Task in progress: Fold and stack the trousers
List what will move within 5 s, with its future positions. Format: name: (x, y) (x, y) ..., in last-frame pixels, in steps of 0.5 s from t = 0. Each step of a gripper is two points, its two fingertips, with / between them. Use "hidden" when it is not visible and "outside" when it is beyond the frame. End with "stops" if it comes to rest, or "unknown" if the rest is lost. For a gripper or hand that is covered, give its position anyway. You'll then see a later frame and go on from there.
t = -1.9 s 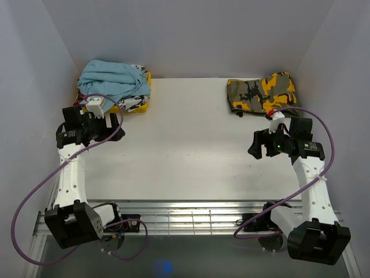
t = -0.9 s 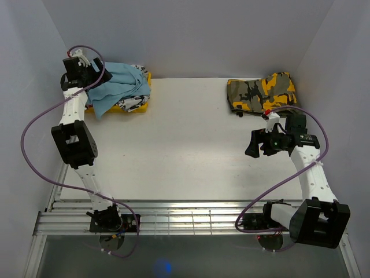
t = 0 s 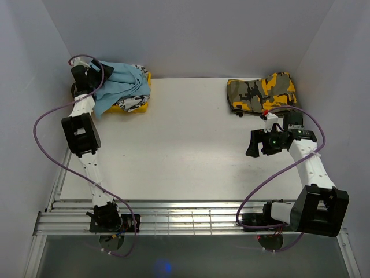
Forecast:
light blue trousers: (114, 83) (116, 80) (117, 65) (148, 85) (189, 115) (187, 114) (172, 98) (190, 124) (213, 151) (225, 155) (226, 154)
robot's left gripper: (105, 77)/(113, 68) (110, 64)/(110, 64) (102, 28)/(102, 28) (109, 13)/(109, 13) (175, 65)/(175, 65) (188, 73)/(188, 73) (183, 69)/(183, 69) (135, 56)/(135, 56) (160, 108)/(173, 117) (146, 121)/(159, 129) (158, 151)/(165, 164)
robot's right gripper: (246, 153)/(261, 151) (247, 153)/(262, 150) (248, 149)/(262, 145) (247, 141)/(260, 136) (225, 120)/(235, 105) (193, 117)/(203, 101) (189, 110)/(191, 108) (170, 96)/(171, 94) (251, 114)/(251, 113) (264, 168)/(264, 147) (269, 170)/(274, 152)

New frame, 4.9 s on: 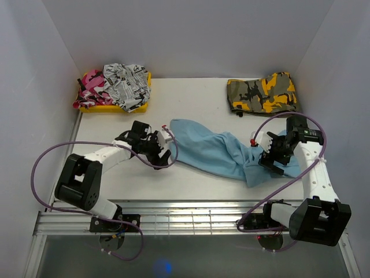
light blue trousers: (225, 155) (229, 149) (221, 146) (222, 149) (212, 144) (209, 144) (208, 144) (210, 145) (210, 144) (207, 142) (204, 142)
robot's left gripper: (161, 152)/(168, 165) (173, 145)/(174, 146) (157, 115)/(157, 115) (156, 164)/(156, 164) (133, 130)/(133, 130) (123, 140)/(123, 140) (122, 141)/(122, 141) (122, 142)/(122, 142) (120, 141)/(120, 141) (119, 147)/(119, 147) (112, 147)/(112, 147)
robot's right gripper: (270, 171)/(275, 152) (274, 161)/(280, 151) (276, 152)/(282, 144) (281, 149)/(284, 146) (282, 159)/(290, 145) (278, 179)/(284, 163) (278, 171)/(278, 171) (291, 158)/(291, 158) (291, 140)/(291, 140) (298, 135)/(308, 128) (294, 175)/(299, 169)

